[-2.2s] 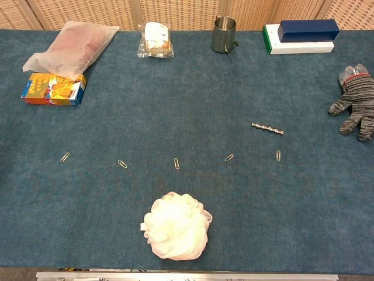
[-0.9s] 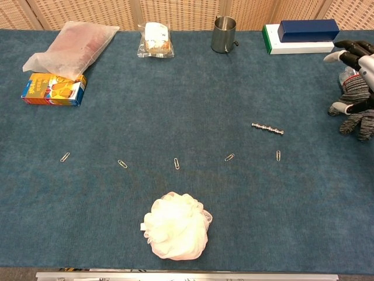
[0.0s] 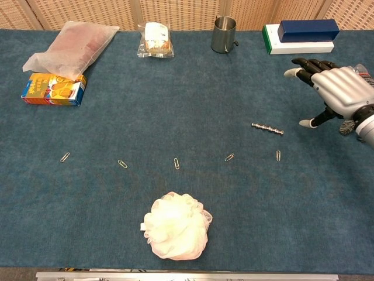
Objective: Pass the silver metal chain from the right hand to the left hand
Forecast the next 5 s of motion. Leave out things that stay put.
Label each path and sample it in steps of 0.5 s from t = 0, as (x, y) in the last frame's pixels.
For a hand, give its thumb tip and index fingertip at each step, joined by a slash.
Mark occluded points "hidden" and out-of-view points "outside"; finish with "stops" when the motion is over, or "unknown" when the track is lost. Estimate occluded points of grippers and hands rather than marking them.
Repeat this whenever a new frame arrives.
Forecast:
right robot hand: (299, 123)/(284, 74) (286, 129)/(268, 82) (278, 133)/(258, 87) (274, 135)/(254, 91) (278, 131)/(260, 87) (283, 120)/(269, 79) (272, 125)/(263, 107) (265, 132)/(258, 121) (265, 133)/(259, 125) (265, 134)/(260, 127) (264, 134)/(261, 128)

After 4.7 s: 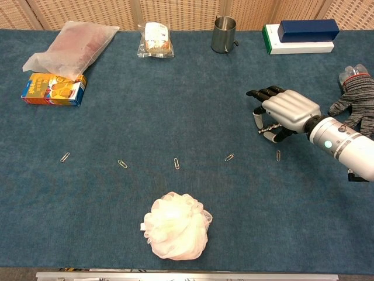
silver metal chain: (273, 126) (273, 127) (272, 127) (270, 128) (274, 134) (279, 144) (272, 150) (247, 147) (224, 144) (202, 145) (183, 148)
silver paper clip: (278, 156) (278, 156) (278, 156) (278, 156) (278, 156) (278, 157) (272, 160) (249, 156) (228, 153) (207, 153) (188, 156)
silver paper clip: (230, 157) (230, 157) (230, 157) (230, 157) (230, 157) (230, 157) (230, 157) (232, 152) (225, 149) (203, 150) (184, 153)
right robot hand: (264, 134)/(261, 128) (265, 133)/(262, 128) (264, 134)/(261, 129) (264, 133)/(261, 128) (272, 136)/(269, 131) (281, 144)/(277, 139) (274, 150)/(271, 145) (247, 148)/(244, 142) (224, 145)/(220, 140) (204, 144)/(199, 140) (185, 147)/(180, 143)

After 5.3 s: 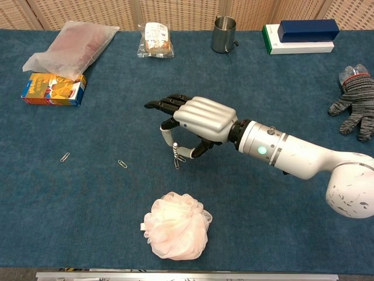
silver metal chain: (175, 150) (172, 145) (159, 118) (144, 106) (134, 103) (121, 118) (116, 127) stops
silver paper clip: (181, 159) (177, 154) (165, 128) (151, 116) (142, 114) (127, 115) stops
silver paper clip: (176, 156) (174, 151) (161, 125) (146, 113) (137, 110) (125, 115) (120, 119) stops
silver paper clip: (176, 163) (174, 157) (161, 131) (147, 119) (138, 116) (125, 118) (121, 120) stops
right robot hand: (177, 150)/(172, 146) (173, 145)/(168, 141) (160, 117)/(155, 113) (143, 104)/(139, 100) (132, 102)/(128, 97) (127, 110)/(104, 82) (149, 101)/(115, 52) (217, 73)/(186, 16) (284, 54)/(268, 0) (305, 53)/(299, 0) (318, 52)/(317, 0)
left robot hand: outside outside outside outside outside outside outside outside (35, 122)/(36, 63) (59, 125)/(65, 70) (84, 129)/(95, 78)

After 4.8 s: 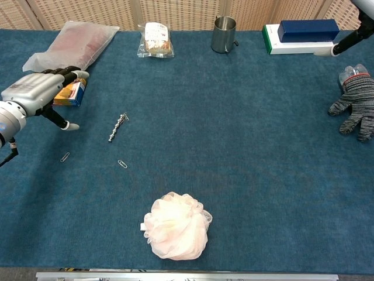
silver paper clip: (126, 117) (126, 117) (126, 117) (126, 117) (126, 116) (126, 116) (129, 124) (129, 126) (129, 128) (129, 128) (125, 132)
silver paper clip: (122, 120) (122, 120) (122, 120) (122, 120) (122, 120) (122, 120) (124, 125) (124, 125) (124, 126) (124, 127) (122, 129)
silver paper clip: (122, 121) (122, 121) (122, 121) (122, 121) (122, 121) (122, 121) (124, 126) (124, 126) (123, 128) (123, 128) (120, 130)
right robot hand: (314, 53)/(313, 0) (326, 49)/(326, 0) (334, 48)/(333, 0) (337, 47)/(336, 0) stops
left robot hand: (79, 127)/(89, 76) (95, 132)/(108, 82) (107, 129)/(119, 80) (114, 133)/(125, 84) (117, 136)/(127, 87) (116, 137)/(126, 89) (104, 134)/(114, 86) (106, 134)/(116, 86) (103, 124)/(112, 75) (106, 129)/(115, 81) (101, 124)/(108, 76)

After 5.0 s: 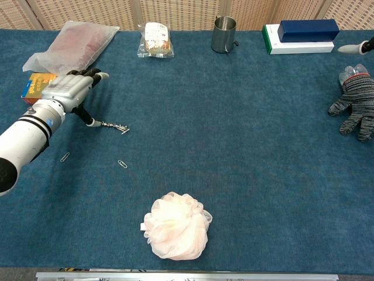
right robot hand: (338, 50)/(337, 0) (342, 49)/(341, 0) (342, 50)/(341, 0) (339, 54)/(337, 0) (335, 57)/(334, 0) (335, 56)/(333, 0) (334, 56)/(333, 0) (334, 58)/(332, 0) (334, 59)/(331, 0) (332, 61)/(330, 0) (332, 62)/(330, 0)
left robot hand: (101, 124)/(109, 77) (96, 117)/(106, 67) (87, 112)/(100, 69) (88, 121)/(94, 103) (95, 118)/(97, 103) (97, 114)/(99, 106) (99, 119)/(102, 113) (102, 122)/(105, 117) (103, 125)/(106, 119) stops

